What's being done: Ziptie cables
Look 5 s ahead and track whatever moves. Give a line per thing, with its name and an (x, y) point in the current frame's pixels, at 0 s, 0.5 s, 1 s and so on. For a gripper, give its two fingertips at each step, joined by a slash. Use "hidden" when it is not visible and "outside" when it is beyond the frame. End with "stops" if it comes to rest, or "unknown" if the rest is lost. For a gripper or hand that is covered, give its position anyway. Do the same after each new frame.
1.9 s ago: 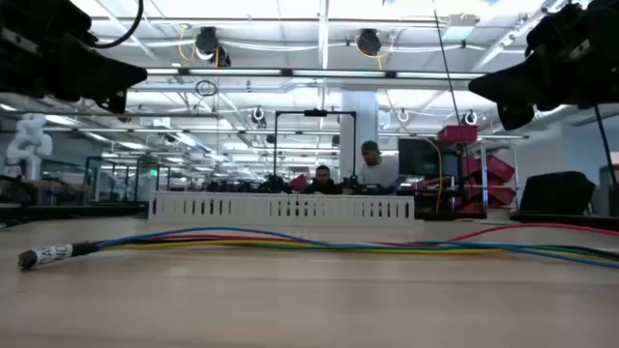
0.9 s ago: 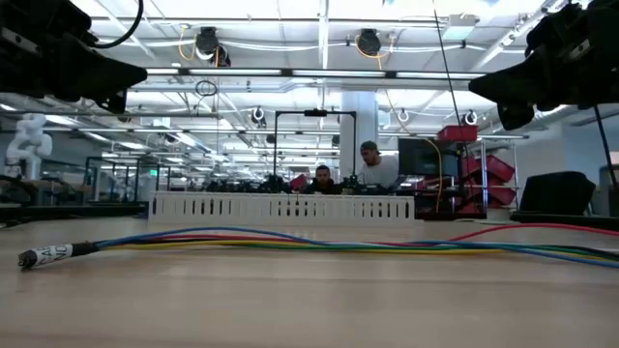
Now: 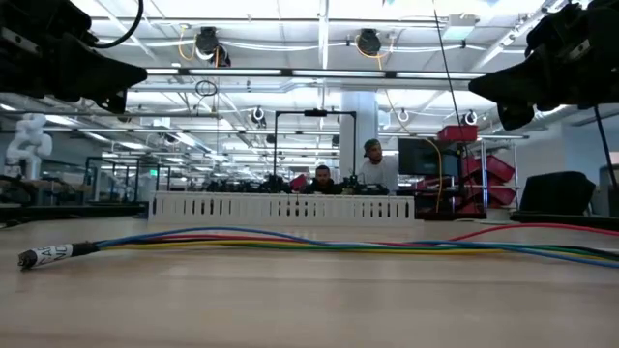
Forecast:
robot's right gripper: (470, 83)/(469, 85) (470, 83)/(469, 85) (470, 83)/(469, 85) (470, 83)/(469, 85) (470, 83)/(469, 85) (470, 83)/(469, 85) (470, 83)/(469, 85) (470, 83)/(469, 85) (470, 83)/(469, 85) (471, 95)/(470, 96) (473, 104)/(472, 105)

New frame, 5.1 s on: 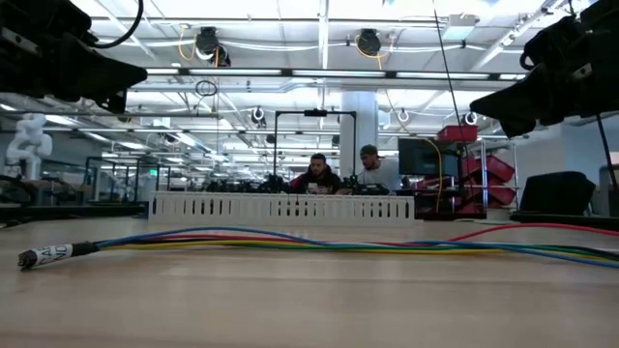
robot's left gripper: (143, 76)/(143, 76) (143, 76)/(143, 76) (147, 16)/(147, 16) (157, 31)/(157, 30) (162, 44)/(162, 44) (196, 15)/(196, 15) (178, 119)/(178, 119) (146, 154)/(146, 154) (102, 207)/(102, 207) (28, 216)/(28, 216) (56, 203)/(61, 206)
robot's right gripper: (472, 102)/(471, 103) (470, 50)/(469, 51) (460, 132)/(459, 133) (450, 86)/(449, 87) (454, 77)/(452, 78) (382, 53)/(381, 54) (360, 130)/(360, 130) (374, 144)/(374, 144) (377, 125)/(377, 125) (376, 138)/(376, 138) (374, 144)/(374, 144)

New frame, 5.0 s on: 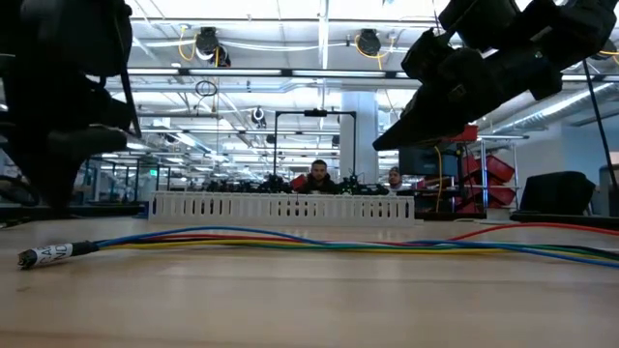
black zip tie: (14, 224) (14, 224) (14, 223) (14, 214) (26, 185) (98, 91) (204, 74) (241, 103) (296, 120) (269, 96) (265, 94)
robot's left gripper: (56, 203)/(61, 206) (9, 214)/(25, 225) (18, 223)/(31, 232) (28, 229)/(30, 230) (43, 183)/(44, 184) (199, 48)/(200, 48) outside outside outside outside outside
robot's right gripper: (374, 144)/(374, 144) (375, 145)/(375, 145) (375, 145)/(374, 145) (374, 145)/(374, 145) (372, 141)/(372, 141) (374, 130)/(374, 130) (437, 24)/(437, 24) outside outside outside outside

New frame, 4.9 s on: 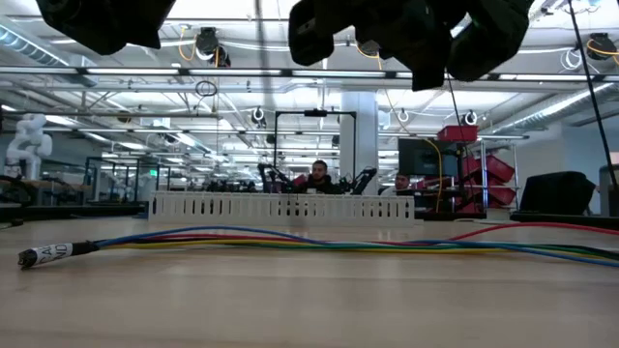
black zip tie: (267, 92) (255, 101) (243, 110) hidden (168, 101) hidden (103, 95) hidden (224, 73) (295, 126) (284, 153)
robot's left gripper: outside outside outside outside outside outside outside outside outside outside (302, 42)/(302, 41)
robot's right gripper: outside outside outside outside outside outside outside outside outside/(263, 0) (282, 149)/(283, 148) (310, 81)/(314, 80)

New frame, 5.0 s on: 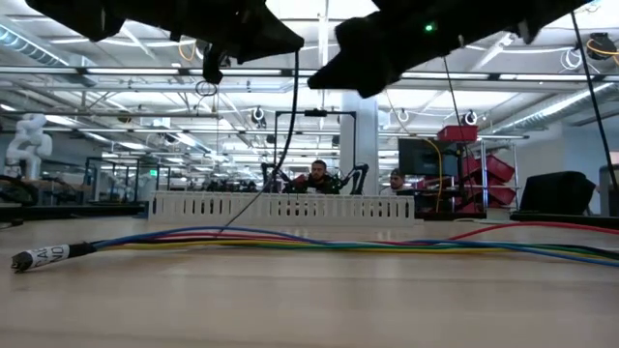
black zip tie: (284, 153) (224, 135) (310, 147) (310, 152) (312, 154) (295, 153) hidden hidden hidden hidden (483, 131)
robot's left gripper: (302, 42)/(302, 41) (310, 27)/(311, 26) (310, 32)/(311, 31) (310, 37)/(311, 36) (310, 39)/(311, 38) (311, 38)/(311, 37) outside outside outside outside outside
robot's right gripper: (310, 81)/(314, 80) (278, 74)/(280, 76) (307, 93)/(309, 93) (316, 71)/(316, 75) (303, 77)/(302, 82) (300, 75)/(300, 75) (341, 48)/(341, 48) outside outside (544, 14)/(544, 14) (482, 38)/(482, 38)

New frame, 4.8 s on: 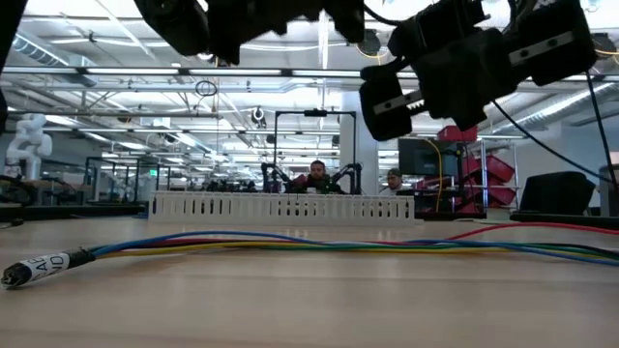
black zip tie: (508, 118) (447, 151) (386, 178) (341, 169) (363, 138) (361, 141) (361, 143) (354, 149) (344, 153) (339, 142) (339, 128)
robot's left gripper: outside outside outside (305, 52)/(311, 39) (332, 60)/(340, 50) (340, 71)/(349, 64) (335, 71)/(345, 65) (344, 57)/(352, 50) (353, 59)/(353, 59) (349, 45)/(349, 45) outside
robot's right gripper: (468, 54)/(468, 54) (419, 71)/(419, 71) (341, 123)/(341, 123) (329, 125)/(329, 125) (357, 96)/(357, 96) (352, 94)/(352, 94) (352, 95)/(352, 95) (348, 96)/(348, 96) (349, 100)/(349, 100) (349, 106)/(353, 103) (433, 31)/(419, 42)

